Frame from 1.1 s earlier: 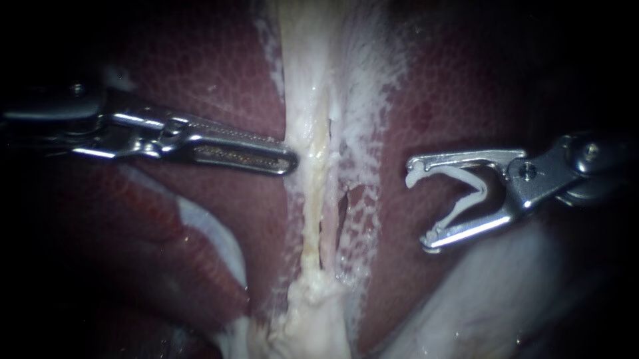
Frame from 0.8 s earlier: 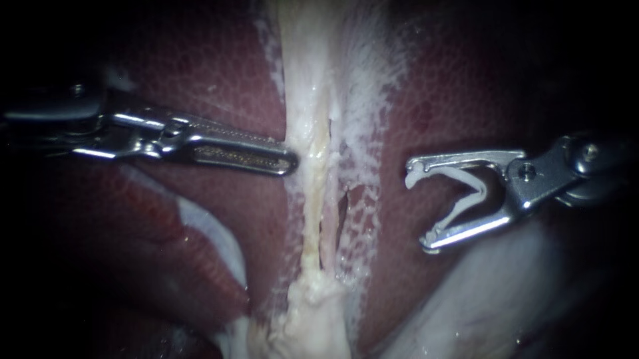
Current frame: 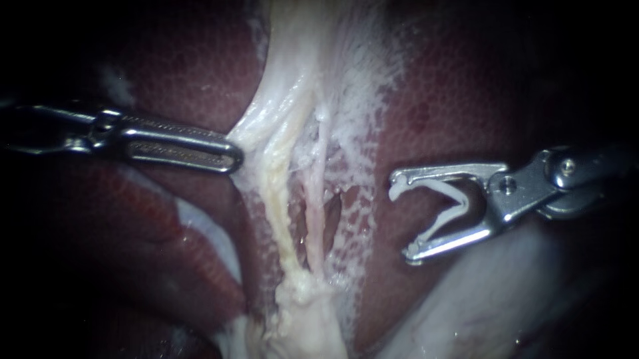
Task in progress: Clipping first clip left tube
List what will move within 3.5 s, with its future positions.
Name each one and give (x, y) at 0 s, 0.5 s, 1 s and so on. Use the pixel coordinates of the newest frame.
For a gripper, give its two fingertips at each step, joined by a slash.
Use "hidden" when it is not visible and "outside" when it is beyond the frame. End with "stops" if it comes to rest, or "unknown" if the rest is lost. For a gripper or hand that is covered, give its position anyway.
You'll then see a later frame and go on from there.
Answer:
white surgical clip: (432, 212) (373, 252) (337, 263) (321, 271) (304, 279) (291, 281) (283, 281) (278, 281)
left gripper: (242, 162)/(237, 152) (245, 170)/(241, 160) (245, 175)/(241, 165) (245, 176)/(241, 166) stops
right gripper: (392, 177)/(407, 261) (338, 223)/(348, 297) (305, 235)/(313, 303) (291, 245)/(298, 311) (277, 254)/(282, 320) (264, 257)/(269, 320) (255, 264)/(259, 312) (248, 277)/(251, 300)

